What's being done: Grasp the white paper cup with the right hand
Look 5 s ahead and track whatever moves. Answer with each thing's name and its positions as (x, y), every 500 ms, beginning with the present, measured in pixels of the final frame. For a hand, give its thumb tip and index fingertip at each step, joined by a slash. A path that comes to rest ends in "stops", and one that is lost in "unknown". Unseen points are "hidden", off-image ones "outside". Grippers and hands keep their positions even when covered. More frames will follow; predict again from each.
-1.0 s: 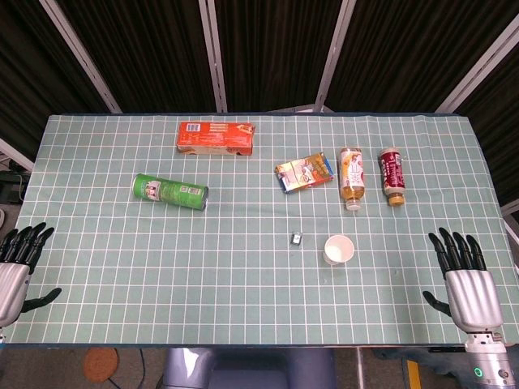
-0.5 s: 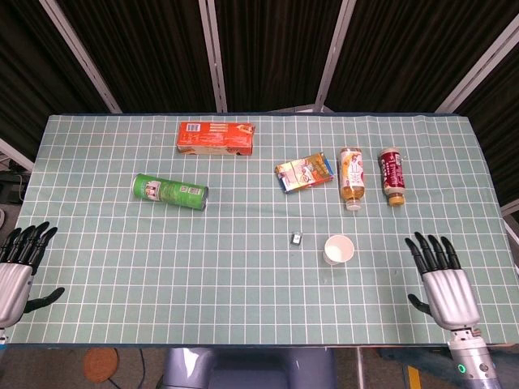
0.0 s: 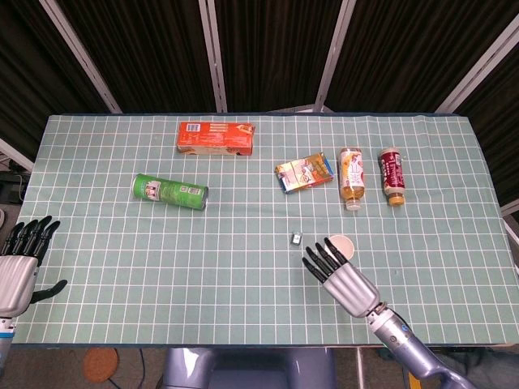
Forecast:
white paper cup: (338, 250) (338, 249) (344, 247) (347, 249) (331, 259) (328, 267) (328, 267) (331, 264) (332, 264) (331, 264) (325, 260)
right robot hand: (331, 287)/(303, 259) (331, 269)/(303, 248) (343, 263)/(318, 241) (343, 266)/(319, 242) (326, 274)/(310, 242) (328, 282)/(311, 246) (340, 290)/(309, 254) (328, 285)/(299, 260) (327, 279)/(299, 250) (328, 278)/(304, 254) (323, 272)/(303, 252)

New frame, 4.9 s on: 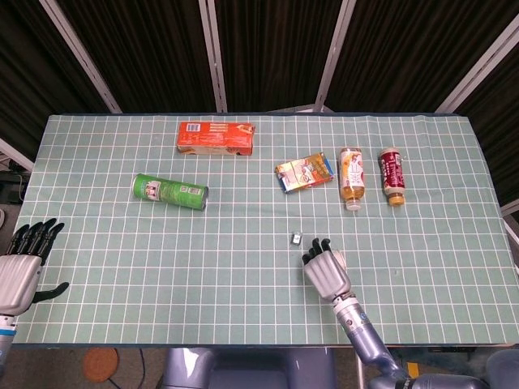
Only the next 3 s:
white paper cup: (329, 264) (309, 243) (289, 227) (288, 225) (297, 230) (301, 234) (301, 234)
right robot hand: (328, 276)/(306, 257) (303, 255)/(294, 231) (281, 236)/(280, 211) (279, 234)/(280, 209) (287, 240)/(288, 208) (303, 253)/(306, 203) (352, 260)/(351, 203)

